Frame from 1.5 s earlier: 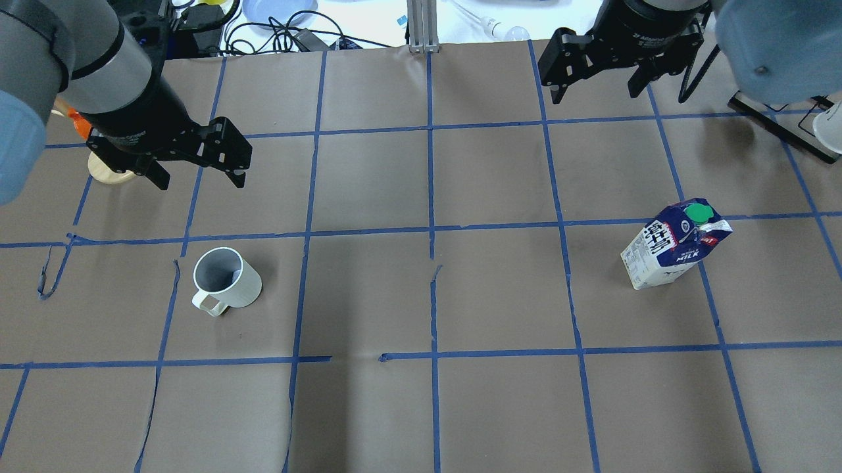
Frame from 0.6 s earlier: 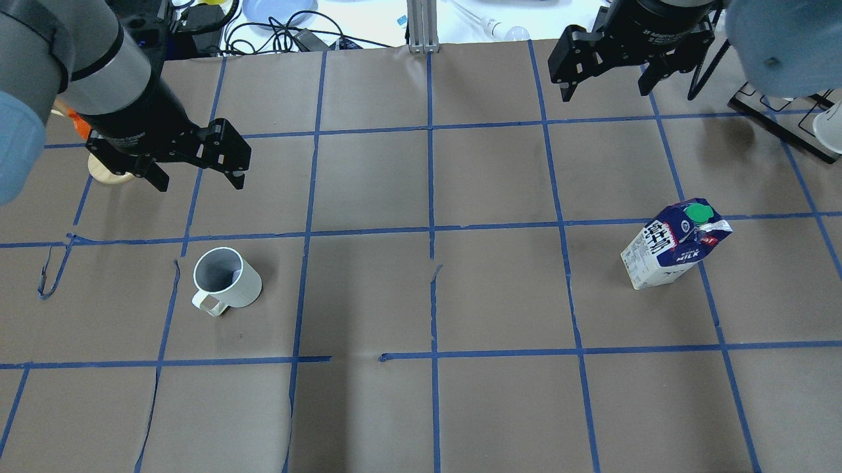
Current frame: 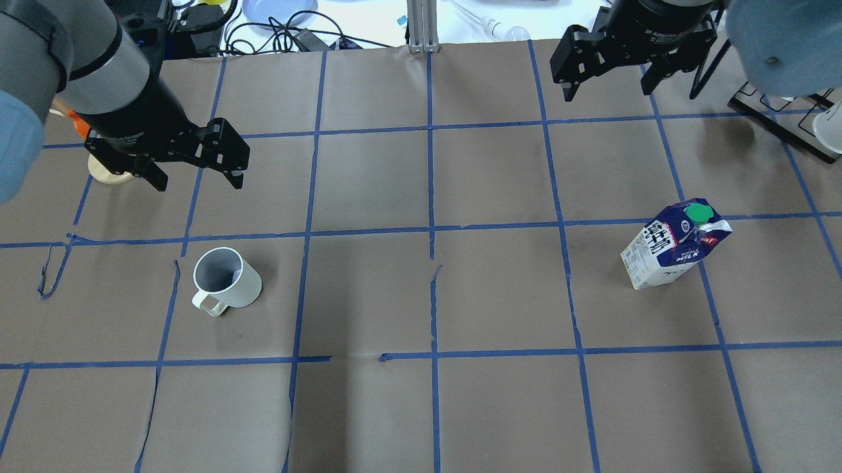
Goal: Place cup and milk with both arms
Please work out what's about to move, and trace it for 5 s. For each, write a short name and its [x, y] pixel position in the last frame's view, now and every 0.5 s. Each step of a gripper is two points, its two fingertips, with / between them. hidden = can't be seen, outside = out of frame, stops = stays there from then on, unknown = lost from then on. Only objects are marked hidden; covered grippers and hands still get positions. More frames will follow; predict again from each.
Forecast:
white mug: [228, 280] [228, 280] [228, 280] [228, 280] [228, 280] [228, 280] [228, 280] [228, 280] [226, 279] [235, 238] [282, 193]
robot's left gripper: [168, 185]/[238, 182] [168, 185]/[237, 182] [164, 184]/[233, 180] [115, 203]/[179, 195] [131, 245]/[185, 238] [162, 271]/[212, 254] [165, 289]/[211, 267] [177, 292]/[218, 266] [196, 285]/[213, 273] [206, 245]/[208, 244] [257, 190]/[260, 190]

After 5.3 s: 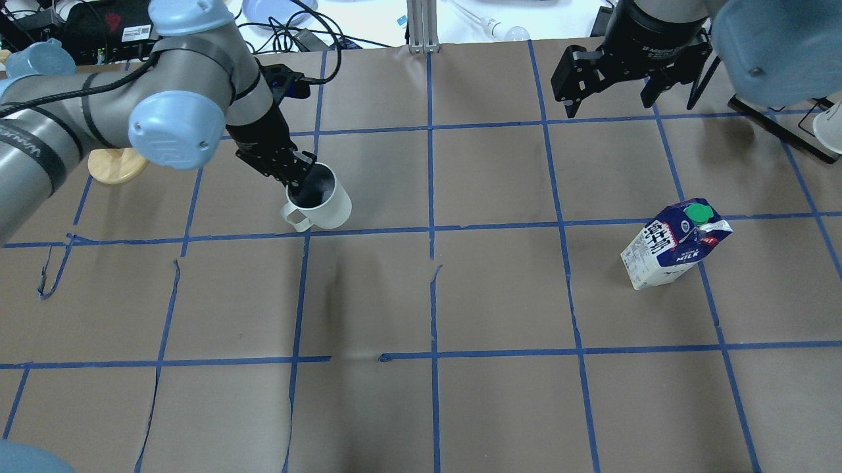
white mug: [317, 198] [365, 204] [402, 207] [414, 207] [421, 208] stops
blue and white milk carton with green cap: [674, 244] [674, 244] [674, 244] [674, 244] [674, 244] [674, 244] [674, 244] [674, 244] [678, 233] [619, 203] [531, 181]
robot's left gripper: [293, 190]/[295, 190] [357, 194]/[359, 195] [385, 194]/[387, 195] [397, 195]/[399, 197] [391, 179]/[408, 196] [307, 152]/[350, 178] [199, 135]/[259, 144] [165, 167]/[231, 171] [158, 177]/[225, 180] [156, 174]/[222, 175] [146, 176]/[213, 177]
robot's right gripper: [573, 111]/[643, 103] [576, 111]/[646, 101] [575, 111]/[645, 101] [575, 112]/[645, 102] [576, 114]/[645, 104] [621, 139]/[687, 128] [674, 203]/[729, 192] [665, 227]/[715, 218] [680, 219]/[700, 216] [639, 182]/[660, 181] [515, 152]/[535, 153]

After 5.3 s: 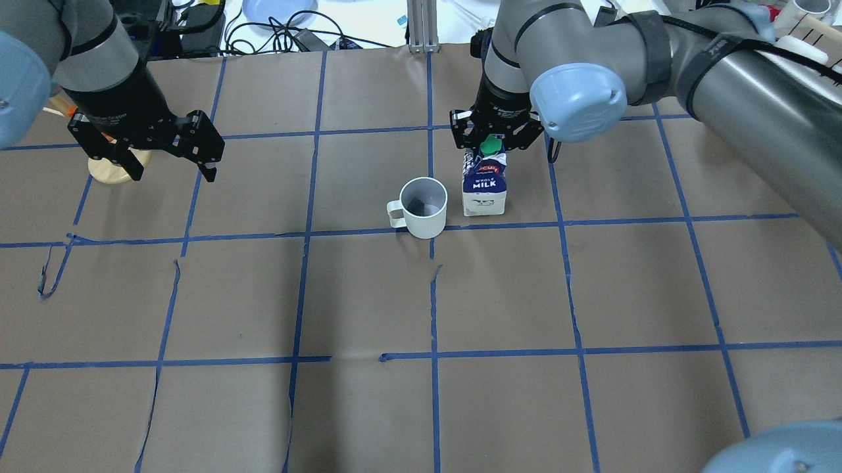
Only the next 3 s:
robot's left gripper: [142, 176]/[210, 177] [141, 175]/[209, 175] [146, 168]/[213, 167] [145, 152]/[212, 152] [158, 148]/[225, 146] [168, 149]/[233, 146] [166, 148]/[232, 145]
robot's right gripper: [481, 156]/[500, 156] [464, 166]/[485, 167] [458, 156]/[504, 157] [489, 139]/[554, 139] [527, 124]/[599, 121] [582, 117]/[656, 113] [583, 113]/[656, 109]

